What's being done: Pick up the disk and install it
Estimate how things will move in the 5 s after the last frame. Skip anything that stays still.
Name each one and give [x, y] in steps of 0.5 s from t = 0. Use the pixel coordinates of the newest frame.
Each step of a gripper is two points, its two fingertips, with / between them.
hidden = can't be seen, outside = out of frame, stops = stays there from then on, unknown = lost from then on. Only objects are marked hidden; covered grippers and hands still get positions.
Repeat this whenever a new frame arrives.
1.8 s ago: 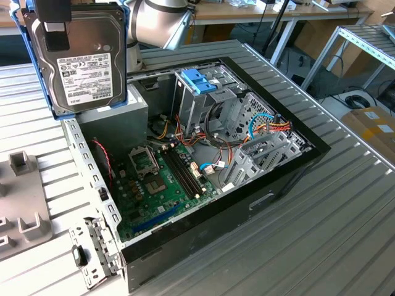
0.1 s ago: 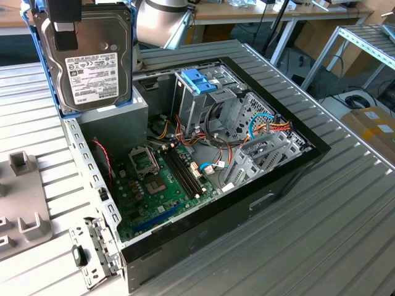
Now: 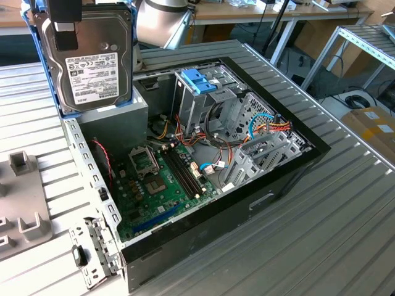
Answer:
hard disk in blue caddy: [87, 59] [89, 59] [91, 59] [94, 59] [96, 59] [98, 59] [100, 59] [103, 59] [105, 59] [107, 60] [109, 60]
gripper: [67, 39]/[73, 53] [69, 39]/[75, 53] [71, 39]/[77, 53] [73, 39]/[80, 53] [76, 39]/[82, 53] [78, 39]/[85, 53] [80, 40]/[87, 53] [83, 40]/[89, 53] [86, 40]/[93, 53] [88, 40]/[95, 53] [90, 40]/[97, 53]

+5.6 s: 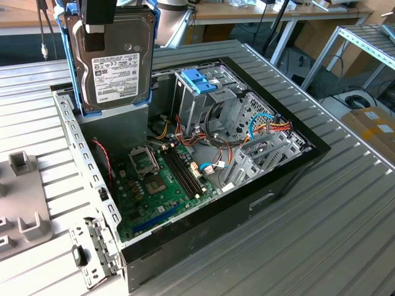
hard disk in blue caddy: [111, 60] [114, 60] [117, 60] [120, 60] [123, 60] [125, 62] [126, 63] [128, 64] [130, 66] [131, 68] [133, 69]
gripper: [93, 40]/[100, 53] [96, 40]/[103, 53] [99, 40]/[106, 53] [102, 40]/[109, 53] [106, 41]/[113, 53] [108, 42]/[115, 55] [109, 43]/[117, 56] [111, 45]/[119, 58] [112, 46]/[120, 60] [114, 48]/[122, 62] [115, 49]/[123, 63]

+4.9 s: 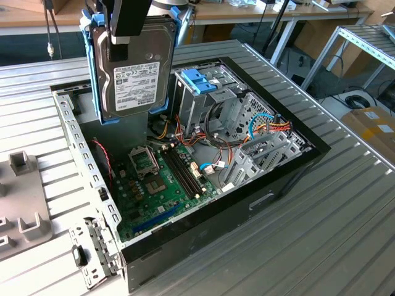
hard disk in blue caddy: [133, 68] [134, 70] [136, 72] [138, 73] [140, 75] [142, 76] [143, 78] [145, 80] [147, 81] [149, 83] [151, 85]
gripper: [115, 49]/[123, 63] [117, 51]/[125, 64] [118, 52]/[126, 66] [120, 54]/[129, 68] [123, 56]/[131, 69] [125, 57]/[133, 71] [126, 59]/[135, 73] [128, 60]/[136, 74] [129, 61]/[138, 75] [132, 63]/[141, 77] [135, 65]/[143, 79]

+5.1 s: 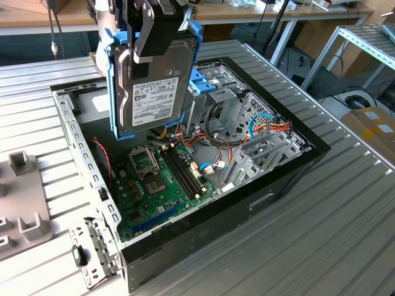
hard disk in blue caddy: [152, 85] [155, 88] [158, 90] [161, 92] [164, 95] [166, 97] [169, 97] [171, 98] [173, 99] [175, 100] [177, 101]
gripper: [135, 65]/[144, 80] [137, 68]/[146, 82] [140, 71]/[149, 85] [145, 74]/[154, 89] [147, 76]/[157, 91] [149, 77]/[159, 92] [152, 78]/[161, 93] [154, 79]/[164, 94] [156, 80]/[166, 95] [158, 81]/[168, 96] [161, 82]/[171, 97]

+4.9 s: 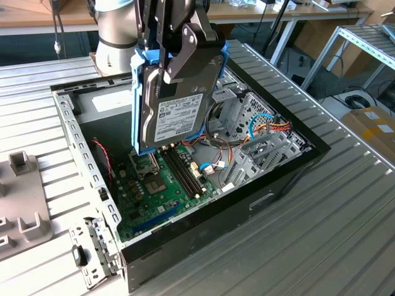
hard disk in blue caddy: [177, 101] [179, 102] [182, 102] [185, 104] [189, 104] [193, 105] [200, 105] [206, 105] [209, 105] [212, 105] [215, 105]
gripper: [160, 81]/[170, 97] [163, 82]/[173, 98] [165, 84]/[176, 99] [170, 86]/[180, 101] [174, 86]/[185, 101] [178, 86]/[188, 101] [186, 86]/[197, 101] [193, 87]/[204, 102] [196, 87]/[207, 102] [199, 87]/[210, 102] [203, 87]/[214, 102]

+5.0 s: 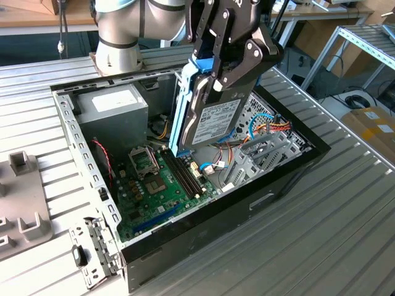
hard disk in blue caddy: [215, 105] [218, 105] [221, 106] [223, 106] [226, 106] [228, 106] [230, 106] [232, 107] [235, 107] [237, 107] [240, 107]
gripper: [203, 87]/[214, 102] [206, 87]/[217, 102] [208, 87]/[220, 102] [212, 87]/[223, 102] [214, 87]/[225, 102] [217, 88]/[228, 102] [219, 88]/[230, 102] [221, 88]/[233, 102] [224, 88]/[235, 102] [227, 88]/[238, 101] [229, 88]/[241, 101]

